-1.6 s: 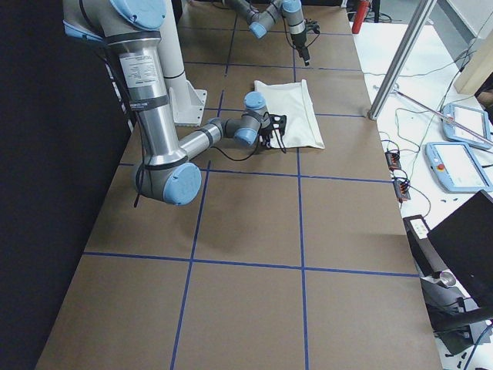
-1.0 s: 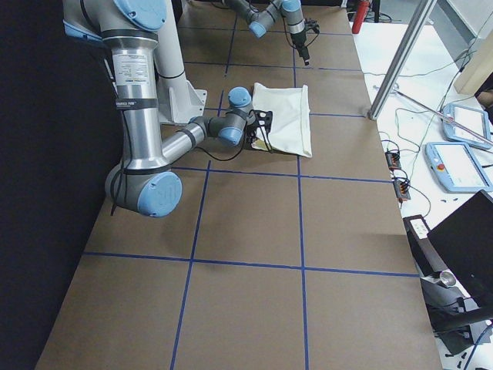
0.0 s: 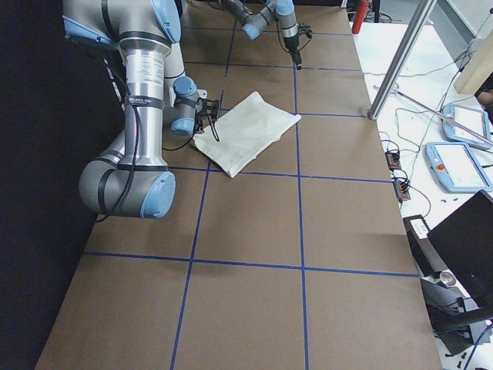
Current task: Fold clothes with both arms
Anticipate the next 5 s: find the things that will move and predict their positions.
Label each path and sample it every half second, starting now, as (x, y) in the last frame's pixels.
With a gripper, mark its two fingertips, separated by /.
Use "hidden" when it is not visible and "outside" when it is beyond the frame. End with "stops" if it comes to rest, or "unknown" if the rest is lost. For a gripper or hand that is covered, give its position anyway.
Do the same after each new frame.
cream cloth garment: (246, 132) (246, 132) (246, 132) (246, 132) (246, 132) (260, 121) (272, 114) (280, 111) stops
robot's left gripper: (297, 61)/(301, 69) (260, 78)/(265, 85) (249, 89)/(253, 95) (251, 94)/(256, 99) (254, 96)/(255, 97) (270, 89)/(270, 89) (308, 87)/(308, 87) (319, 88)/(320, 89) (315, 72)/(321, 77) (301, 55)/(306, 60) (297, 50)/(300, 55)
robot's right gripper: (203, 120)/(201, 132) (237, 99)/(234, 118) (251, 96)/(247, 115) (252, 96)/(248, 115) (252, 97)/(248, 115) (253, 97)/(249, 116) (253, 97)/(249, 115) (253, 98)/(249, 117) (255, 108)/(251, 126) (257, 110)/(255, 124) (253, 119)/(253, 130)

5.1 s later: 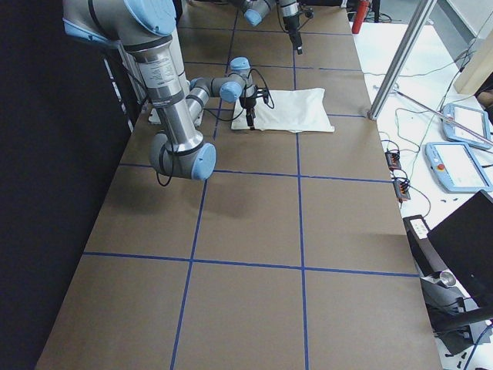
robot's left gripper: (297, 50)/(300, 55) (297, 50)/(300, 55) (296, 51)/(300, 55) (296, 51)/(300, 55) (296, 51)/(300, 55) (293, 54)/(297, 58) (267, 73)/(274, 77) (247, 86)/(254, 92) (244, 87)/(250, 93) (240, 89)/(245, 95) (240, 92)/(240, 92)
robot's right gripper: (253, 119)/(252, 130) (249, 122)/(248, 132) (249, 124)/(248, 134) (251, 125)/(251, 136) (252, 133)/(252, 144) (255, 125)/(255, 137) (256, 106)/(256, 119) (256, 99)/(255, 113) stops

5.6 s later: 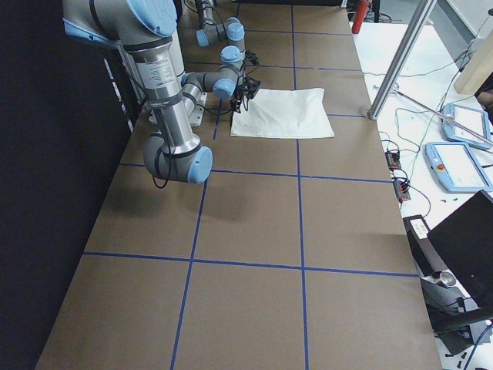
cream cloth garment: (283, 114) (282, 114) (282, 114) (282, 113) (281, 113) (281, 112) (278, 112) (269, 112) (262, 113) (270, 113) (278, 113)
robot's left gripper: (240, 92)/(240, 92) (239, 90)/(239, 90) (239, 90)/(239, 90) (239, 90)/(239, 90) (239, 90)/(240, 90) (239, 90)/(240, 90) (236, 83)/(236, 84) (217, 75)/(217, 76) (230, 75)/(230, 76) (272, 80)/(272, 80) (290, 83)/(290, 83)
robot's right gripper: (248, 99)/(239, 112) (244, 113)/(233, 124) (241, 118)/(229, 128) (240, 119)/(230, 128) (238, 120)/(233, 125) (239, 118)/(239, 118) (232, 110)/(231, 110) (213, 100)/(212, 100) (238, 105)/(237, 105) (270, 107)/(270, 108) (295, 116)/(294, 118)

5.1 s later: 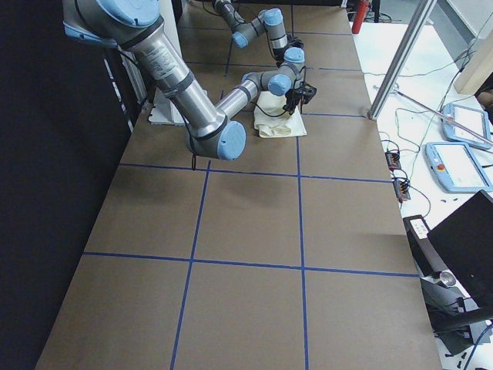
robot's left gripper: (291, 83)/(291, 84) (291, 79)/(296, 83) (282, 84)/(288, 86) (272, 89)/(277, 91) (269, 92)/(273, 95) (269, 92)/(273, 96) (262, 88)/(265, 92) (247, 90)/(249, 93) (253, 87)/(255, 91) (261, 84)/(264, 88) (264, 89)/(266, 93)
robot's right gripper: (297, 117)/(295, 119) (310, 108)/(302, 120) (315, 113)/(308, 128) (319, 119)/(313, 136) stops

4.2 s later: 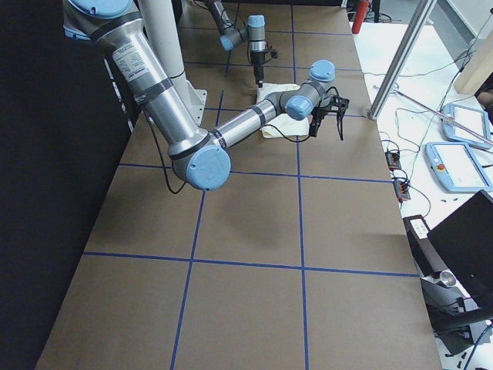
robot's left gripper: (258, 85)/(260, 88) (263, 86)/(265, 90) (263, 89)/(266, 93) (253, 95)/(254, 99) (244, 97)/(244, 100) (243, 85)/(243, 89) (275, 59)/(275, 63) (300, 20)/(298, 28) outside outside outside/(284, 0)
robot's right gripper: (321, 119)/(314, 136) (321, 118)/(314, 135) (321, 119)/(314, 135) (321, 119)/(314, 136) (321, 119)/(314, 136) (321, 119)/(314, 136) (322, 137)/(318, 155) (322, 178)/(325, 199) (296, 224)/(302, 250) (284, 231)/(291, 259) (286, 238)/(294, 266)

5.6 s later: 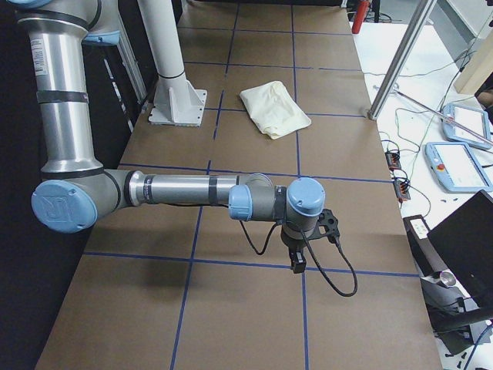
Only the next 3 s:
robot's right gripper: (287, 238)/(294, 266) (283, 244)/(287, 273) (280, 246)/(280, 276) stops

